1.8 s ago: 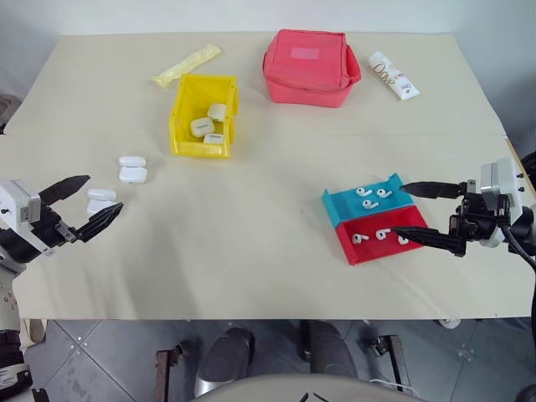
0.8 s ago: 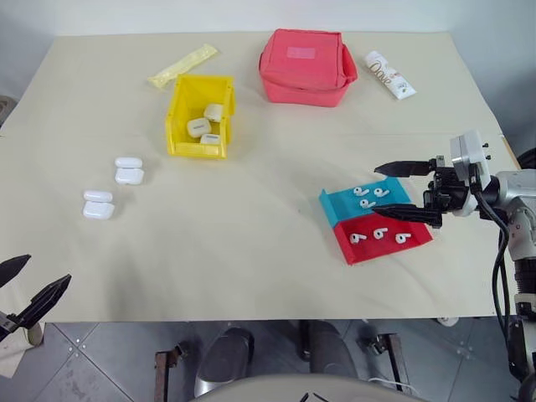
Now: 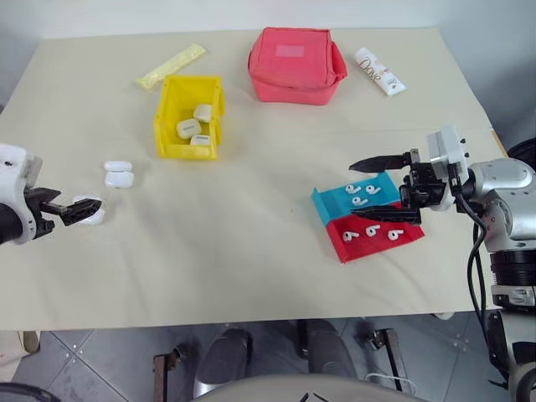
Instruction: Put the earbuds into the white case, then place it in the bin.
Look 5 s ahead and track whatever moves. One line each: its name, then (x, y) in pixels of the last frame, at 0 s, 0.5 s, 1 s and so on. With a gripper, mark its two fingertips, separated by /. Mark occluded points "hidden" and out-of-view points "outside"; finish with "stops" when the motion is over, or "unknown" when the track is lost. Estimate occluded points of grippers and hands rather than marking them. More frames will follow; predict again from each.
white earbud charging case: (89, 210) (89, 209) (102, 199) (122, 183) (157, 173) (232, 189) (265, 208) (273, 217) (279, 225) (286, 232) (289, 234)
left gripper: (94, 201)/(102, 202) (100, 208)/(107, 213) (109, 201)/(122, 208) (120, 184)/(143, 192) (148, 170)/(178, 183) (230, 178)/(249, 205) (270, 193)/(280, 227) (278, 201)/(288, 238) (284, 208)/(295, 245) (290, 215)/(303, 252) (292, 216)/(306, 254)
right gripper: (348, 168)/(350, 212) (350, 168)/(353, 212) (356, 167)/(358, 213) (363, 166)/(365, 212) (374, 170)/(373, 214) (412, 206)/(399, 243) (448, 241)/(425, 275) (434, 231)/(411, 266) (421, 230)/(409, 258) (409, 228)/(406, 250) (402, 229)/(403, 246)

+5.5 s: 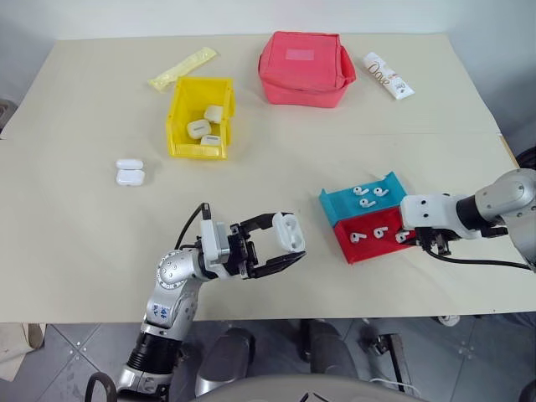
white earbud charging case: (289, 233) (288, 233) (287, 232) (297, 222) (307, 208) (308, 204) (308, 206) (306, 199) (303, 193) (307, 195) (308, 199)
white earbud: (403, 238) (403, 238) (397, 236) (368, 215) (329, 194) (312, 190) (313, 193) (312, 192) (308, 188) (312, 191) (314, 194)
left gripper: (292, 214)/(307, 252) (291, 215)/(306, 252) (290, 214)/(304, 251) (300, 206)/(313, 242) (312, 192)/(322, 230) (313, 188)/(321, 228) (313, 189)/(321, 229) (312, 183)/(319, 221) (310, 178)/(316, 215) (313, 180)/(320, 217) (315, 184)/(321, 221)
right gripper: (399, 230)/(400, 244) (400, 232)/(401, 244) (393, 229)/(394, 241) (363, 207)/(361, 220) (326, 185)/(321, 199) (309, 181)/(305, 194) (311, 185)/(307, 199) (321, 180)/(313, 209) (335, 163)/(320, 209) (337, 159)/(319, 204) (328, 158)/(312, 204)

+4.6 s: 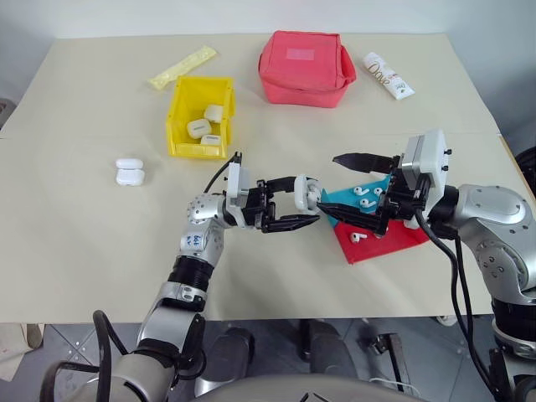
white earbud charging case: (307, 195) (308, 200) (309, 202) (309, 202) (310, 203) (310, 204) (306, 203) (295, 200) (283, 196) (278, 199) (281, 204)
white earbud: (312, 191) (314, 195) (315, 196) (315, 198) (315, 196) (316, 195) (312, 194) (299, 191) (287, 189) (281, 191) (283, 195)
left gripper: (314, 179)/(321, 217) (315, 185)/(322, 222) (316, 187)/(322, 224) (316, 187)/(322, 224) (316, 188)/(323, 226) (317, 189)/(324, 227) (313, 188)/(320, 225) (300, 186)/(309, 221) (288, 183)/(299, 216) (282, 185)/(295, 218) (284, 188)/(298, 222)
right gripper: (332, 159)/(316, 204) (326, 158)/(311, 204) (324, 156)/(310, 203) (327, 162)/(314, 210) (331, 157)/(317, 205) (332, 154)/(317, 201) (343, 159)/(328, 203) (373, 170)/(357, 206) (403, 181)/(387, 208) (396, 183)/(386, 203) (383, 183)/(376, 203)

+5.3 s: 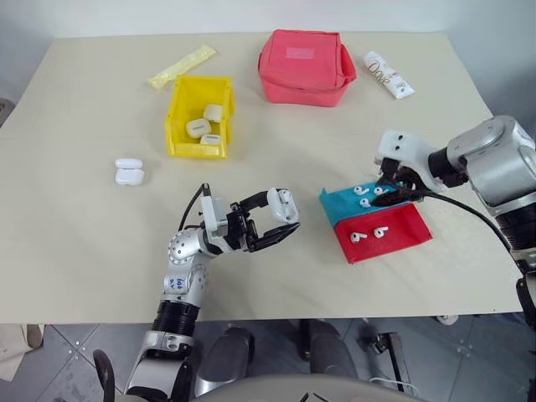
white earbud charging case: (283, 206) (284, 204) (283, 202) (281, 204) (287, 201) (296, 197) (304, 193) (307, 191) (307, 188) (304, 189) (302, 192)
white earbud: (285, 197) (286, 194) (284, 193) (282, 195) (289, 192) (299, 188) (308, 183) (312, 182) (313, 180) (311, 181) (308, 183)
white earbud: (367, 203) (367, 203) (367, 203) (367, 203) (357, 198) (344, 192) (332, 187) (319, 186) (314, 190) (309, 195) (308, 197)
left gripper: (286, 189)/(301, 224) (287, 187)/(302, 220) (285, 185)/(301, 218) (283, 186)/(299, 220) (290, 184)/(304, 218) (299, 180)/(311, 216) (308, 177)/(317, 214) (311, 175)/(319, 213) (311, 173)/(318, 211) (309, 174)/(317, 211) (306, 176)/(315, 213)
right gripper: (375, 183)/(370, 203) (371, 188)/(367, 204) (364, 192)/(363, 205) (365, 198)/(362, 209) (355, 194)/(352, 205) (343, 187)/(338, 199) (331, 180)/(325, 193) (319, 180)/(313, 193) (314, 184)/(307, 197) (309, 189)/(303, 201) (308, 191)/(301, 203)

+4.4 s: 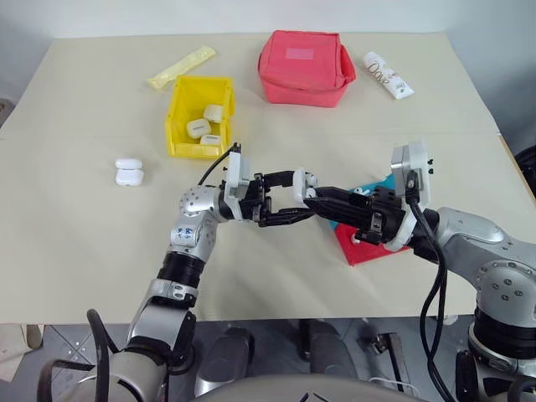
white earbud charging case: (305, 188) (303, 191) (300, 194) (300, 196) (302, 194) (304, 193) (303, 188) (298, 181) (318, 189) (311, 183) (297, 173)
white earbud: (312, 180) (309, 183) (306, 185) (306, 186) (309, 185) (311, 183) (309, 178) (304, 173) (322, 182) hidden hidden
white earbud: (310, 194) (308, 196) (306, 198) (306, 199) (308, 198) (310, 197) (309, 193) (305, 188) (323, 197) hidden hidden
left gripper: (309, 173)/(317, 211) (307, 176)/(315, 213) (305, 178)/(313, 215) (305, 180)/(312, 217) (307, 179)/(314, 216) (309, 179)/(317, 215) (307, 174)/(316, 209) (301, 168)/(312, 202) (323, 174)/(327, 209) (314, 168)/(319, 202) (299, 158)/(306, 191)
right gripper: (310, 188)/(303, 201) (308, 191)/(301, 203) (306, 193)/(299, 205) (307, 192)/(300, 205) (309, 191)/(303, 204) (312, 189)/(305, 202) (324, 188)/(317, 200) (342, 188)/(333, 199) (307, 162)/(304, 167) (312, 169)/(309, 174) (348, 177)/(344, 185)

